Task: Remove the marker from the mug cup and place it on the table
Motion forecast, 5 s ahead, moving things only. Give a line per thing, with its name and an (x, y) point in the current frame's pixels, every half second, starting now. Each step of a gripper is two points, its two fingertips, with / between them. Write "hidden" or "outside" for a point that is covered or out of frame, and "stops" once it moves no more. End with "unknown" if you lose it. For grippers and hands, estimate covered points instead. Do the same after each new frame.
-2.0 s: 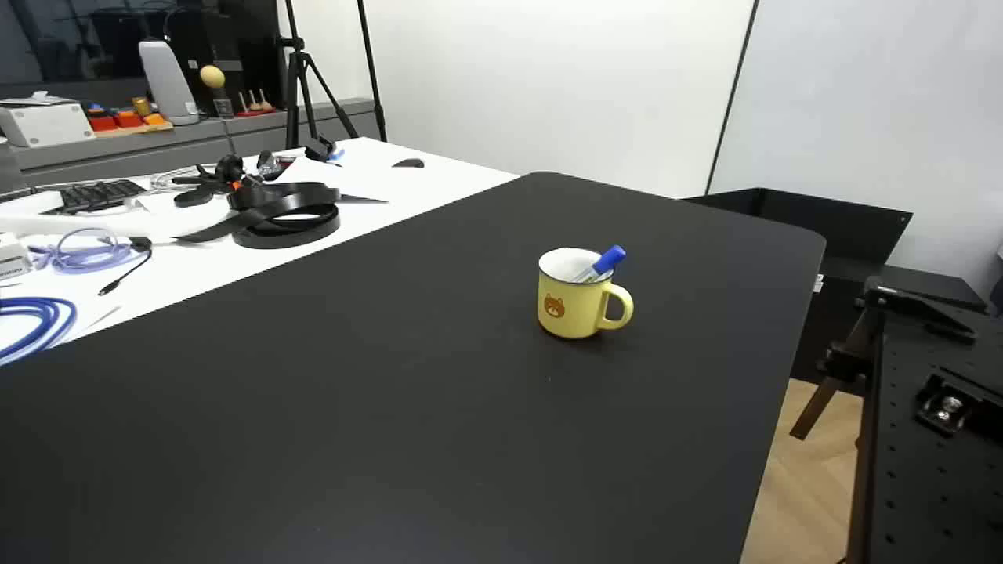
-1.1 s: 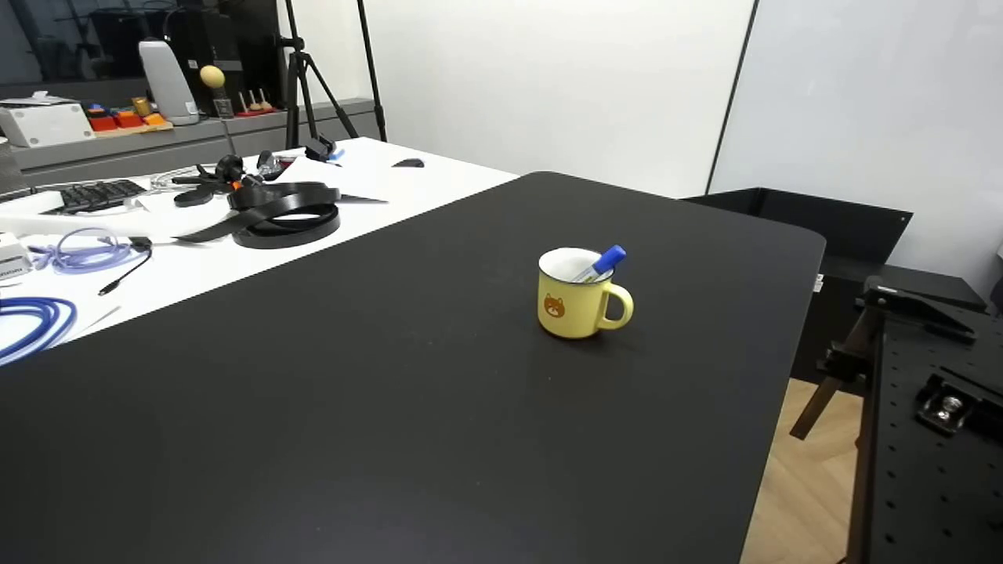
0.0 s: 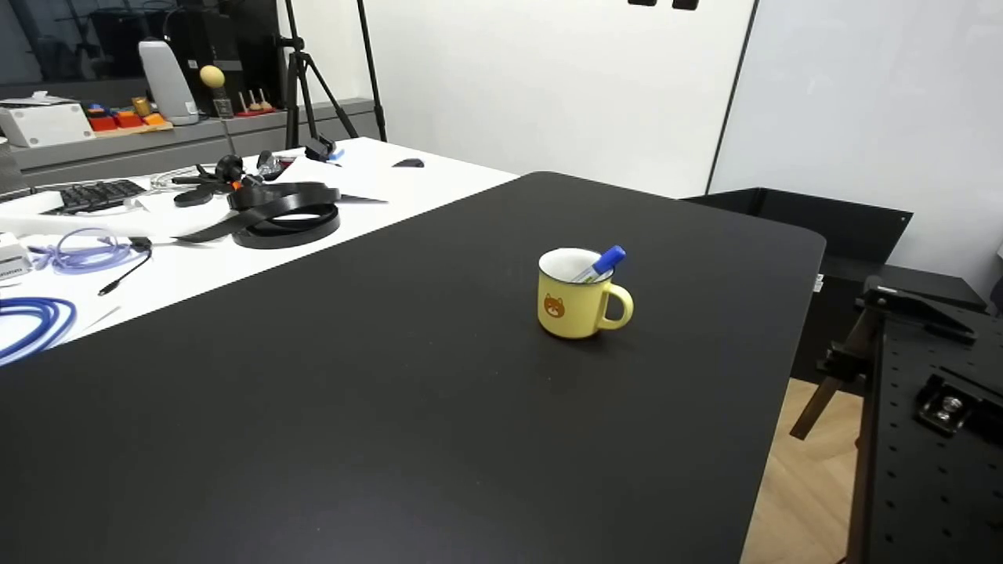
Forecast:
gripper: (682, 6)/(642, 3) (668, 32)/(620, 34) (642, 134)/(595, 145) (615, 185)/(569, 199) (621, 225)/(575, 242) (635, 242)/(589, 260) (638, 249)/(601, 263) (633, 255)/(620, 260) (621, 243)/(620, 243) (608, 208)/(597, 211) (625, 217)/(592, 230)

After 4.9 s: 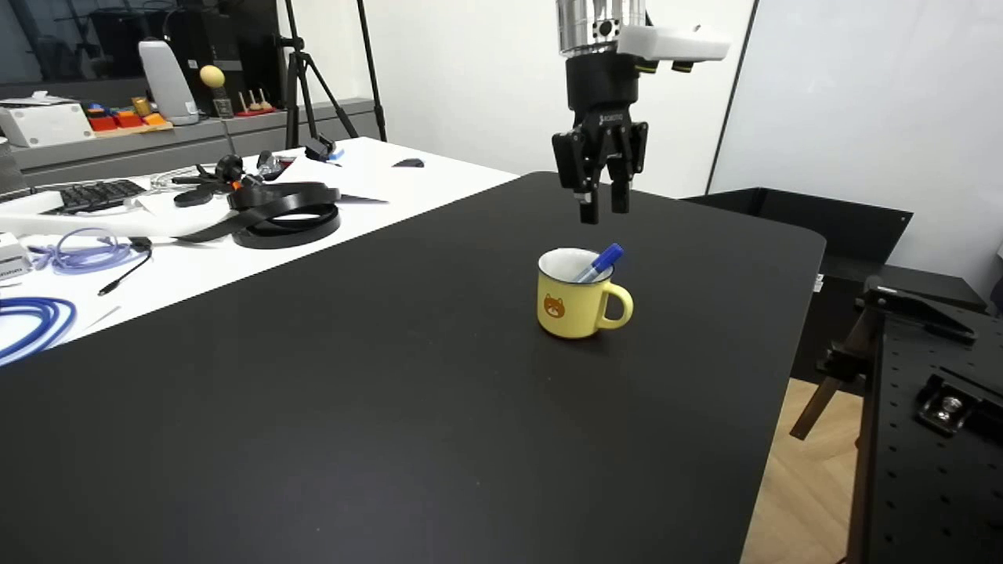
gripper: (620, 212)/(592, 223) (633, 227)/(593, 245) (632, 253)/(613, 263) (628, 258)/(621, 262) (612, 240)/(612, 241) (610, 214)/(596, 222) (633, 216)/(603, 234) (639, 227)/(606, 248) (631, 244)/(609, 258) (621, 252)/(614, 257) (609, 245)/(608, 246)

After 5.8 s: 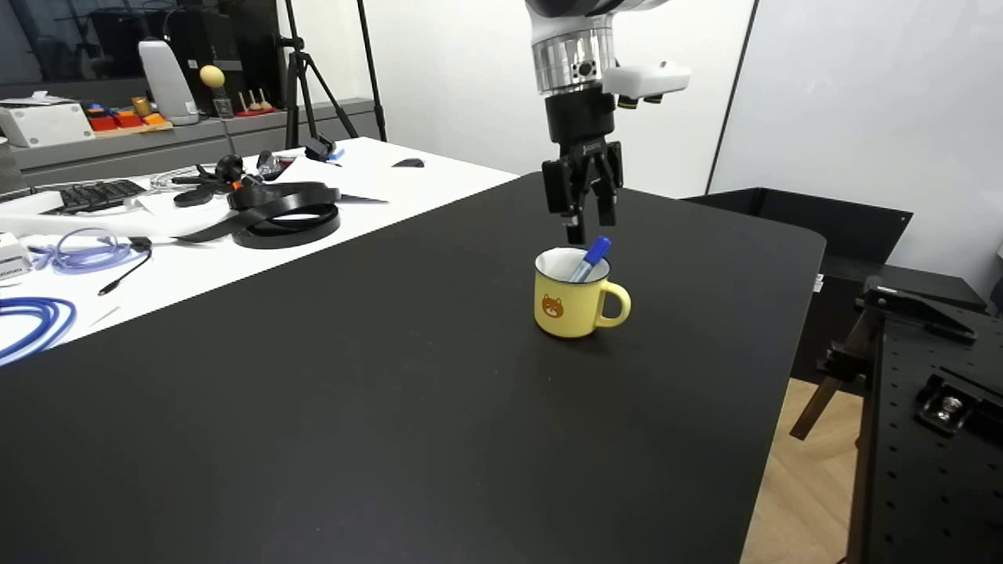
blue marker: (578, 274) (580, 274) (581, 274) (583, 275) (588, 277) (591, 277) (591, 277) (591, 277) (591, 277) (593, 275) (579, 254)
gripper: (607, 225)/(579, 243) (605, 229)/(580, 246) (597, 244)/(588, 250) (590, 252)/(590, 252) (614, 253)/(609, 260) (639, 219)/(623, 236) (645, 211)/(611, 235) (641, 235)/(601, 262) (636, 253)/(606, 273) (627, 264)/(618, 270) (615, 245)/(605, 252)

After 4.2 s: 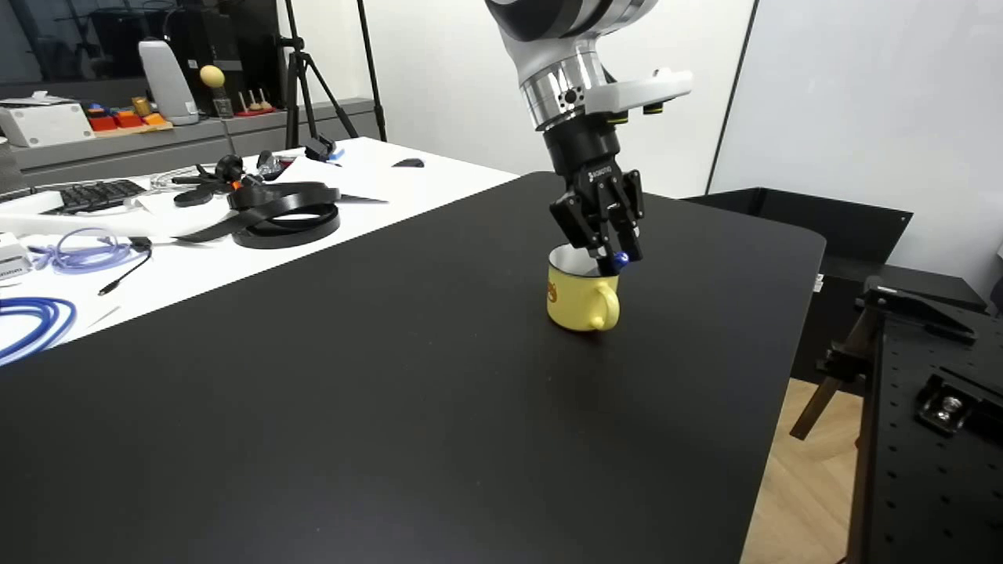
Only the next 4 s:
blue marker: (591, 277) (594, 273) (568, 240) (528, 199) (496, 220) (487, 258) (484, 283) (481, 308) (482, 329)
yellow bear mug: (583, 288) (583, 288) (567, 280) stops
gripper: (634, 260)/(612, 275) (626, 262)/(616, 268) (603, 226)/(593, 233) (566, 178)/(557, 186) (531, 209)/(524, 217) (532, 245)/(527, 251) (522, 275)/(515, 282) (521, 309)/(512, 317) (532, 327)/(508, 350)

